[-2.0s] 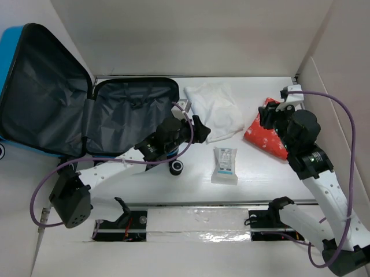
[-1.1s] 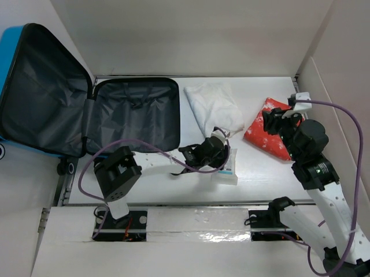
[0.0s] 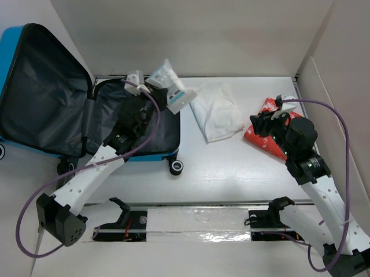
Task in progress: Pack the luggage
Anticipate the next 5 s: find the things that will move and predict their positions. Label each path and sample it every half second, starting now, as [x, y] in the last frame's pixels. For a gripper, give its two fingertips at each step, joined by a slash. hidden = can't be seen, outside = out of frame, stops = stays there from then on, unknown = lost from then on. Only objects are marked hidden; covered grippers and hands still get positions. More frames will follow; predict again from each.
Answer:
clear plastic packet with label: [171, 87] [158, 125] [157, 126] [157, 128] stops
white cloth: [215, 111] [215, 111] [215, 111] [215, 111] [216, 111] [211, 100] [198, 76] [173, 63] [155, 67] [144, 100] [139, 113]
robot's left gripper: [166, 90]/[168, 89] [154, 115]/[158, 113] [215, 119]/[224, 118] [201, 135]/[213, 129] [206, 135]/[214, 130] [211, 129]/[213, 128] [200, 48]/[201, 47] [156, 54]/[157, 53] [141, 26]/[142, 25] [129, 92]/[130, 92] [107, 127]/[108, 124]
robot's right gripper: [251, 115]/[258, 113] [255, 117]/[255, 117] [258, 120]/[261, 119] [260, 123]/[265, 122] [259, 124]/[264, 123] [259, 123]/[264, 122] [257, 120]/[262, 119] [257, 120]/[262, 118] [255, 119]/[260, 117] [256, 121]/[260, 119] [251, 129]/[255, 128]

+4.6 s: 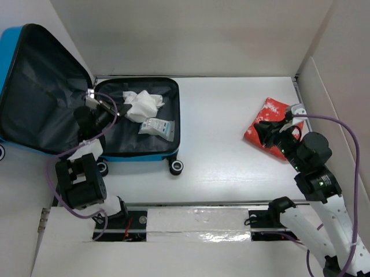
white cloth: [142, 106] [138, 114] [134, 121] [132, 124] stops
red and white folded cloth: [274, 129] [274, 129] [274, 129] [274, 129] [269, 127] [258, 125] [259, 125] [260, 126] [219, 110] [158, 99] [145, 114]
robot's left gripper: [130, 105]/[130, 104] [102, 132]/[107, 123] [143, 109]/[144, 108] [167, 110]/[174, 108] [206, 131]/[216, 132] [213, 132]/[229, 132] [229, 128]/[244, 126] [239, 127]/[241, 126] [212, 89]/[215, 90] [136, 106]/[139, 105] [118, 119]/[122, 116]
robot's right gripper: [254, 123]/[259, 121] [252, 130]/[252, 130] [257, 126]/[267, 127] [293, 139]/[305, 150] [269, 140]/[274, 144] [250, 135]/[262, 142] [253, 134]/[269, 137] [255, 130]/[271, 130] [252, 132]/[268, 131] [250, 132]/[266, 130] [245, 136]/[260, 133]

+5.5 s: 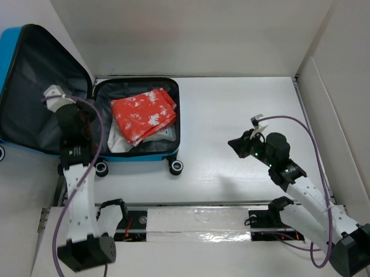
blue suitcase with fish print: [87, 103] [87, 103] [87, 103] [87, 103] [90, 103] [98, 102] [109, 107] [120, 112] [131, 117] stops
robot's left gripper: [85, 105]/[87, 103] [47, 160]/[55, 138] [40, 150]/[46, 136] [43, 155]/[48, 142] [41, 145]/[42, 142] [68, 138]/[70, 135] [115, 121]/[129, 118] [173, 153]/[176, 160] [182, 134]/[179, 149] [95, 70]/[108, 62] [63, 105]/[73, 95]
robot's right gripper: [228, 141]/[228, 141] [222, 143]/[225, 142] [220, 145]/[224, 143] [220, 146]/[224, 144] [220, 146]/[224, 144] [214, 147]/[218, 145] [207, 139]/[213, 137] [212, 127]/[217, 125] [214, 125]/[216, 125] [210, 126]/[212, 126] [209, 135]/[213, 133]

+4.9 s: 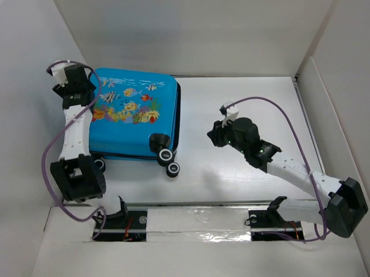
blue suitcase with fish print: [131, 117] [137, 117] [155, 118] [190, 122] [190, 121] [183, 123] [184, 123] [185, 122] [182, 121] [187, 117] [189, 120]
robot's left gripper: [72, 97]/[83, 87] [62, 119]/[71, 110] [100, 130]/[108, 121] [133, 141]/[141, 133] [142, 145]/[149, 140] [150, 166]/[164, 161] [127, 105]/[135, 99] [113, 81]/[119, 76] [130, 115]/[135, 110] [134, 136]/[137, 132] [145, 156]/[150, 153]
robot's right gripper: [208, 132]/[212, 131] [209, 137]/[213, 135] [223, 128]/[227, 127] [247, 112]/[253, 113] [229, 104]/[234, 104] [212, 80]/[225, 79] [246, 72]/[246, 72] [244, 138]/[244, 138] [233, 121]/[233, 121] [229, 94]/[229, 94] [217, 77]/[229, 76]

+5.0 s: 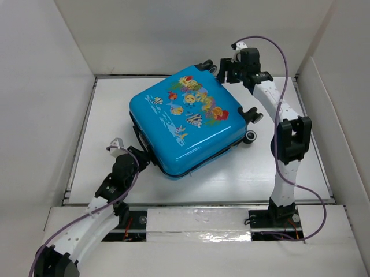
blue suitcase with fish print: [189, 121] [193, 121] [193, 121] [193, 120] [194, 120] [201, 121] stops
robot's left gripper: [145, 156]/[150, 153] [153, 156]/[156, 154] [141, 150]/[148, 144] [145, 144]/[148, 142] [144, 144]/[148, 141] [154, 149]/[157, 147] [158, 161]/[165, 158] [162, 154]/[163, 154] [170, 167]/[172, 168] [179, 170]/[180, 170] [184, 175]/[186, 176]
robot's right gripper: [217, 77]/[229, 76] [224, 111]/[224, 111] [204, 176]/[211, 170] [194, 177]/[200, 173] [197, 169]/[197, 168] [220, 160]/[220, 160] [227, 150]/[227, 150] [222, 169]/[223, 169] [215, 175]/[220, 171] [217, 180]/[223, 176] [214, 172]/[218, 170]

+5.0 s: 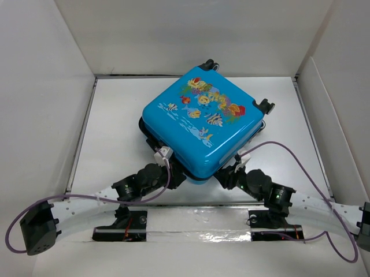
blue suitcase with fish print: [202, 123] [204, 122] [207, 119] [207, 118] [207, 122] [209, 120] [205, 115] [206, 123] [206, 125] [206, 124] [201, 122]
red and white folded cloth: hidden hidden hidden hidden hidden hidden [184, 120] [186, 130] [186, 130] [186, 131] [186, 136]
robot's left gripper: [184, 176]/[186, 176] [188, 175]/[189, 175] [192, 171]/[196, 172] [143, 127]/[158, 120] [131, 120]/[140, 108] [145, 125]/[152, 114] [148, 137]/[156, 128] [139, 142]/[150, 133] [130, 116]/[139, 104] [139, 129]/[148, 118] [137, 144]/[146, 136]
robot's right gripper: [214, 172]/[218, 170] [208, 181]/[208, 181] [198, 178]/[198, 178] [200, 178]/[200, 178] [199, 183]/[199, 183] [189, 176]/[189, 176] [158, 155]/[158, 155] [174, 187]/[187, 175] [230, 137]/[230, 137] [260, 137]/[260, 137] [247, 120]/[248, 120]

